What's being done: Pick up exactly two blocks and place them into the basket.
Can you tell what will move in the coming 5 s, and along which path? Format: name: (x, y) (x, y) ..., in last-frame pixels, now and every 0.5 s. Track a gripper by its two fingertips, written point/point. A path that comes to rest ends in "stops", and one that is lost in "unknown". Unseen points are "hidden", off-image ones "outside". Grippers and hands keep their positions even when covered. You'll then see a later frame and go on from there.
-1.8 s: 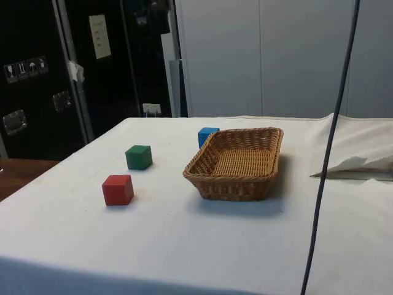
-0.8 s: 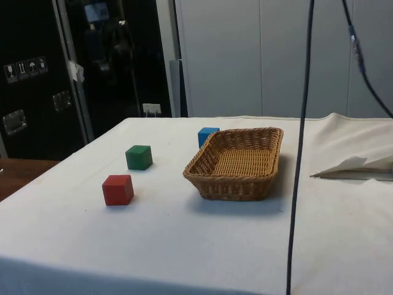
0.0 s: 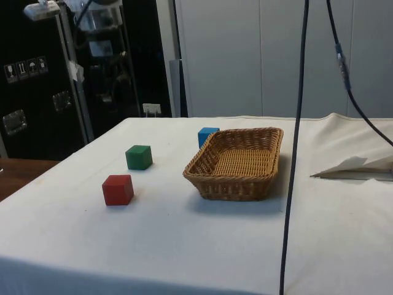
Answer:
green cube: (139, 157) (139, 157) (139, 157) (139, 157) (138, 158) (138, 158) (141, 146) (144, 132) (150, 118) (164, 109) (183, 105)
black robot gripper: (109, 110)/(127, 98) (119, 126)/(134, 114) (123, 143)/(138, 129) (126, 157)/(140, 143) (129, 160)/(139, 148) (131, 162)/(139, 151) (133, 148)/(141, 139) (136, 134)/(144, 125) (143, 119)/(151, 111) (157, 110)/(165, 103) (176, 107)/(183, 100)

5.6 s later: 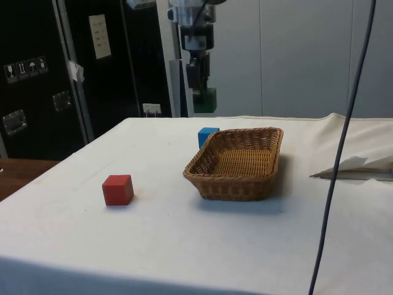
green cube: (204, 100) (223, 106) (234, 128) (236, 145) (236, 148) stops
black robot gripper: (198, 103)/(204, 96) (217, 108)/(220, 102) (228, 131)/(230, 123) (229, 140)/(233, 130) (219, 135)/(225, 124) (206, 127)/(214, 114) (192, 119)/(203, 105) (164, 120)/(177, 106) (135, 125)/(149, 110) (110, 138)/(127, 121) (104, 156)/(121, 137)

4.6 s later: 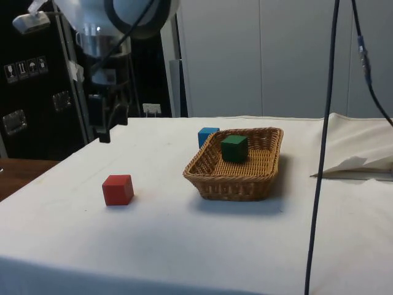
red cube: (118, 190) (118, 190) (118, 190) (118, 190) (118, 190) (117, 191) (119, 173) (128, 151) (146, 133) (168, 121) (191, 124)
black robot gripper: (105, 141)/(123, 124) (103, 160)/(120, 141) (102, 179)/(117, 158) (101, 196)/(116, 173) (108, 205)/(120, 182) (112, 205)/(120, 189) (114, 187)/(122, 170) (122, 165)/(130, 151) (141, 147)/(149, 133) (163, 134)/(169, 121) (187, 138)/(192, 125)

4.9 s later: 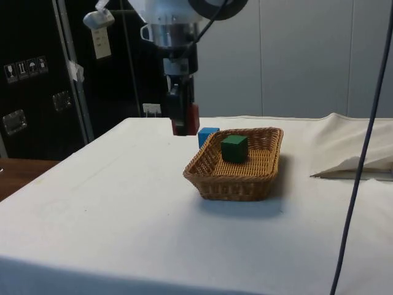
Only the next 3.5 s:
red cube: (185, 120) (211, 141) (232, 162) (232, 168) (232, 171) stops
black robot gripper: (182, 133)/(187, 120) (208, 155)/(211, 141) (228, 176)/(230, 160) (228, 184)/(231, 165) (226, 181)/(229, 160) (218, 160)/(224, 140) (197, 140)/(206, 123) (185, 127)/(197, 111)

